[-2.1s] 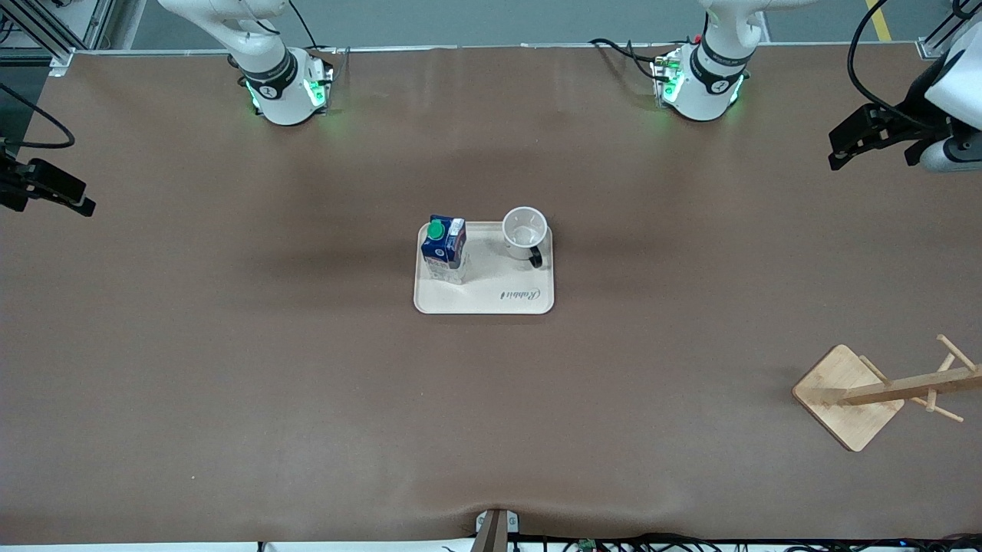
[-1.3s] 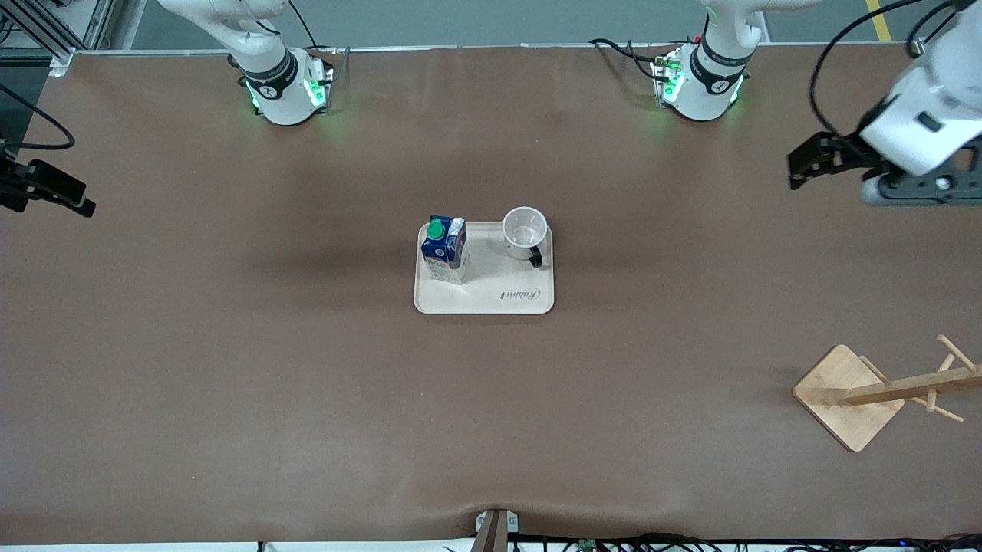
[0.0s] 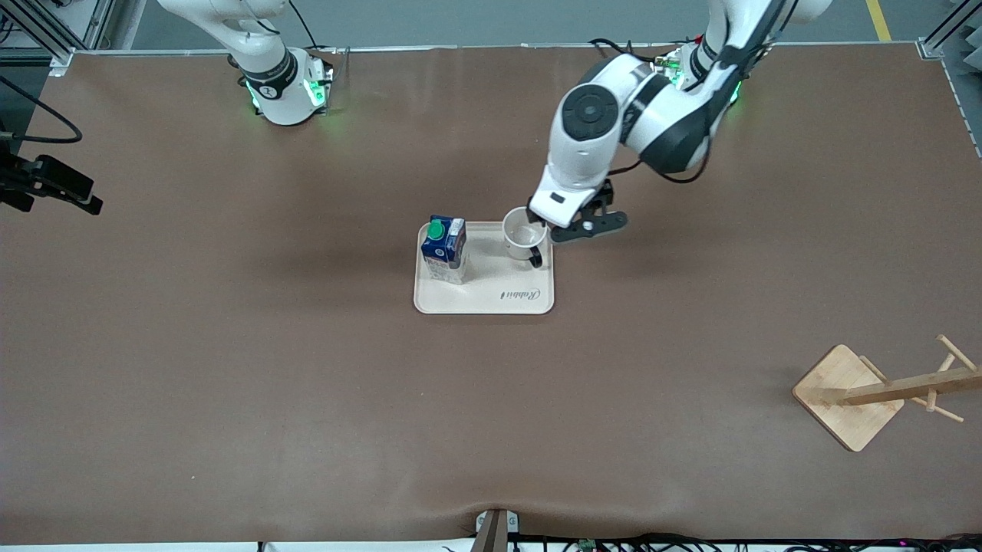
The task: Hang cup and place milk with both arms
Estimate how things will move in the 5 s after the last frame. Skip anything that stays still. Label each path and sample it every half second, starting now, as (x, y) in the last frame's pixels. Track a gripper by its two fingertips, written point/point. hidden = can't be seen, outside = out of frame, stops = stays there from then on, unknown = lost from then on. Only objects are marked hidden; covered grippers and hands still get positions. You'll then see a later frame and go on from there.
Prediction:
white smiley mug: (525, 235) (525, 235) (525, 235) (528, 241) (567, 253) (674, 268) (794, 274) (862, 277) (898, 283) (913, 293) (925, 303)
blue and white milk carton: (443, 248) (443, 248) (443, 248) (443, 248) (443, 248) (443, 248) (443, 248) (443, 248) (443, 248) (437, 250) (412, 255)
robot's left gripper: (544, 222)/(588, 211) (536, 225)/(566, 213) (529, 220)/(552, 210) (538, 224)/(540, 223) (574, 237)/(576, 236) (701, 259)/(704, 259) (823, 271)/(826, 271) (888, 264)/(892, 264) (917, 278)/(920, 278) (945, 290)/(948, 290) (945, 300)/(948, 300)
robot's right gripper: (33, 206)/(97, 209) (29, 201)/(93, 204) (31, 198)/(95, 202) (44, 200)/(109, 201) (73, 207)/(137, 205) (156, 236)/(214, 228) (235, 269)/(287, 265) (369, 232)/(417, 237) (416, 222)/(460, 231) (431, 227)/(468, 239) (404, 232)/(428, 244)

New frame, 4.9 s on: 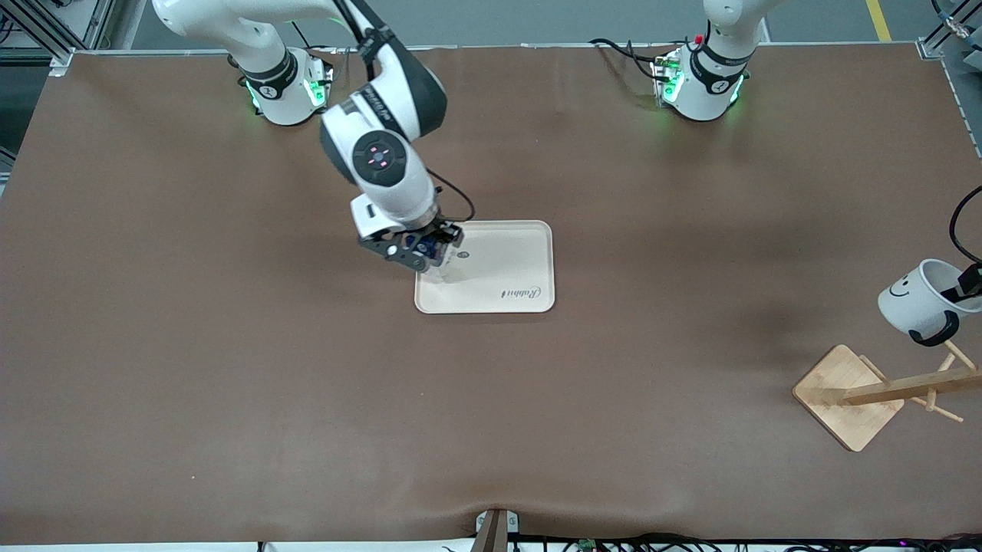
white smiley mug: (925, 302) (925, 309) (916, 374) (916, 370) (917, 363) (919, 358) (919, 358) (925, 348) (922, 353) stops
blue and white milk carton: (433, 251) (328, 270) (222, 290) (206, 279) (202, 272) stops
robot's left gripper: (946, 299)/(949, 299) (944, 306)/(947, 307) (934, 308)/(955, 310) (913, 311)/(952, 307) (849, 297)/(895, 280) (825, 285)/(879, 269) (790, 274)/(847, 265) (783, 259)/(845, 255) (802, 237)/(870, 234) (810, 200)/(875, 194) (810, 186)/(874, 176)
robot's right gripper: (421, 230)/(445, 240) (312, 256)/(338, 262) (195, 282)/(222, 282) (161, 271)/(184, 270) (175, 260)/(198, 259) (161, 262)/(200, 259) (150, 268)/(192, 264) (110, 265)/(157, 260) (25, 254)/(86, 247) (21, 203)/(84, 198) (39, 194)/(102, 189)

